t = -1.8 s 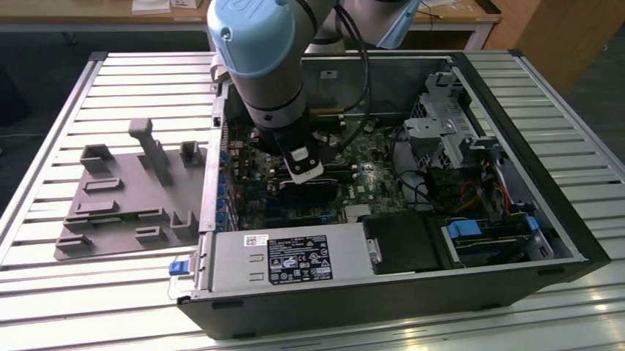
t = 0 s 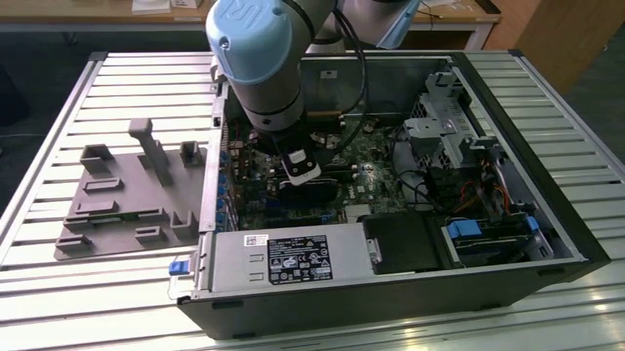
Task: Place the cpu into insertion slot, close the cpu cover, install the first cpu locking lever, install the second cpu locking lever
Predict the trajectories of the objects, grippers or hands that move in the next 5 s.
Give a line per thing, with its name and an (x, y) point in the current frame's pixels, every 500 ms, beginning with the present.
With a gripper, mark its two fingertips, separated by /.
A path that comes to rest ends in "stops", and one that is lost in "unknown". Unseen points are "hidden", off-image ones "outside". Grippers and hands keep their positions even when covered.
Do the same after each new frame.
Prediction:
gripper: (295, 165)/(295, 165) (295, 164)/(295, 164) (295, 163)/(295, 163) (295, 159)/(295, 159) (295, 155)/(295, 155) (296, 154)/(296, 154) (296, 150)/(296, 150) (300, 151)/(300, 151) (306, 151)/(306, 151) (311, 152)/(311, 152) (313, 155)/(313, 155)

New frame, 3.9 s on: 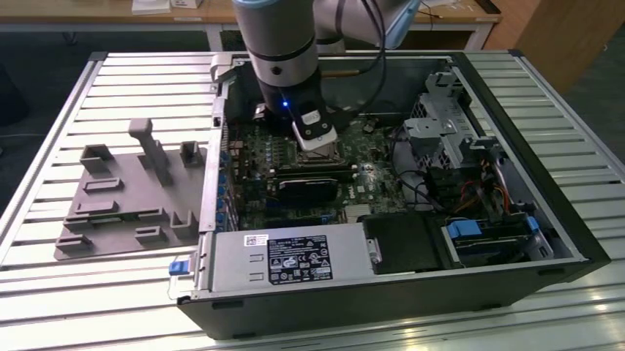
gripper: (304, 151)/(304, 151) (310, 152)/(310, 152) (313, 154)/(313, 154) (312, 157)/(312, 157) (309, 161)/(309, 161) (305, 163)/(305, 163) (303, 164)/(303, 164) (301, 165)/(301, 165) (298, 166)/(298, 166) stops

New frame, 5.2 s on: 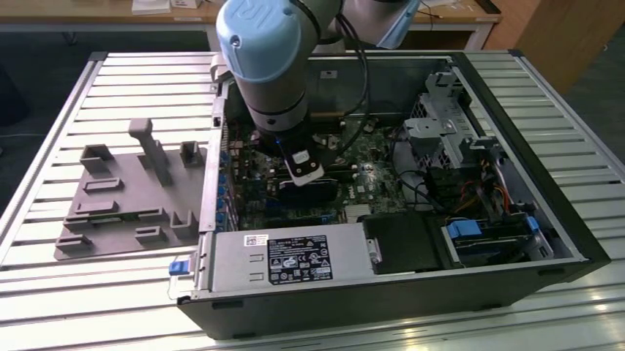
gripper: (295, 167)/(295, 167) (295, 168)/(295, 167) (295, 165)/(295, 165) (295, 158)/(295, 158) (297, 157)/(297, 157) (306, 157)/(306, 157) (315, 157)/(315, 157) (318, 158)/(318, 158) (318, 156)/(318, 156) (318, 153)/(318, 153) (319, 149)/(319, 149)

